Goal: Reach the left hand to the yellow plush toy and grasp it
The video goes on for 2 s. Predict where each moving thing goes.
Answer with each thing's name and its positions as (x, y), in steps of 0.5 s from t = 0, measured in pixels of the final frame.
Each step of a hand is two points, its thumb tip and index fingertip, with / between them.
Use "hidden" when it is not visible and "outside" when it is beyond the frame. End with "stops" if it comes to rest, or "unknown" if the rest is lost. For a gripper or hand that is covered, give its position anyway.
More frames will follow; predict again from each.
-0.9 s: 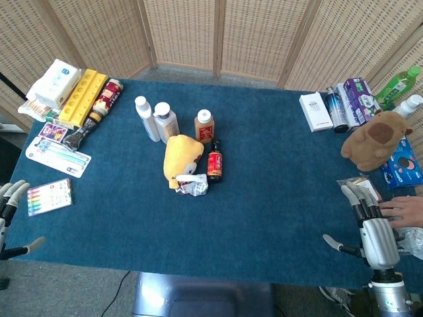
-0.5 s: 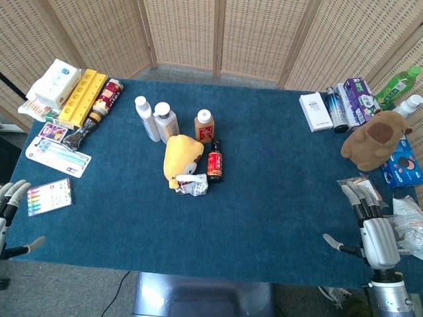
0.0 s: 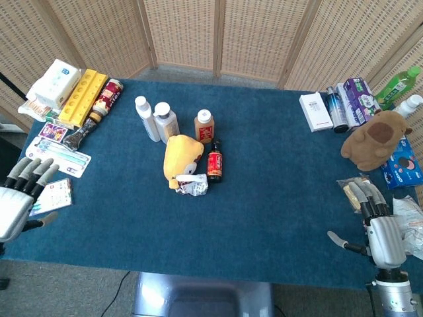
left robot hand: (57, 214)/(58, 166) (117, 185)/(140, 160) (161, 174)/(186, 158) (173, 176)/(197, 157) (174, 178)/(190, 168)
right robot hand: (329, 232)/(350, 184) (335, 230)/(360, 180) (338, 229)/(368, 178) stops

